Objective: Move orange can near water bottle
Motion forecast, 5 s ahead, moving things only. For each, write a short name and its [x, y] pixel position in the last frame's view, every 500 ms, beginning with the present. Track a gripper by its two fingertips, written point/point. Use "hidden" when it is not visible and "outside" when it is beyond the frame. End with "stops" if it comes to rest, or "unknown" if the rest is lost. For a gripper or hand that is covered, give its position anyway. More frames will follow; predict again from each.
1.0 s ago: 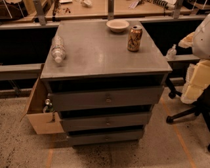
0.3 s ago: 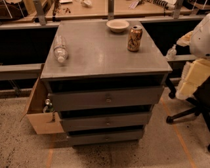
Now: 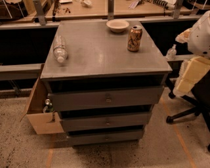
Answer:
robot gripper: [178, 93]/[177, 39] [175, 90]/[177, 38] [164, 80]/[178, 33] [156, 69]/[176, 30] [151, 62]/[172, 32] [147, 55]/[170, 30] [143, 45]/[167, 26] [141, 45]/[165, 26] [134, 45]/[157, 29] [128, 44]/[148, 31] [124, 40]/[136, 32]

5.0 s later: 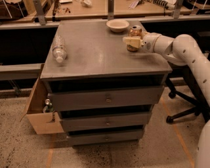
orange can: [134, 39] [128, 36] [117, 33] [105, 32] [96, 34] [87, 36] [80, 39] [77, 43] stops
robot gripper: [124, 40]/[136, 32] [121, 36]/[129, 30] [110, 33]/[119, 27] [99, 33]/[107, 26] [90, 35]/[97, 28] [81, 37]/[87, 29] [74, 40]/[79, 32] [71, 44]/[75, 34] [70, 45]/[74, 35] [71, 46]/[83, 31] [84, 45]/[100, 29]

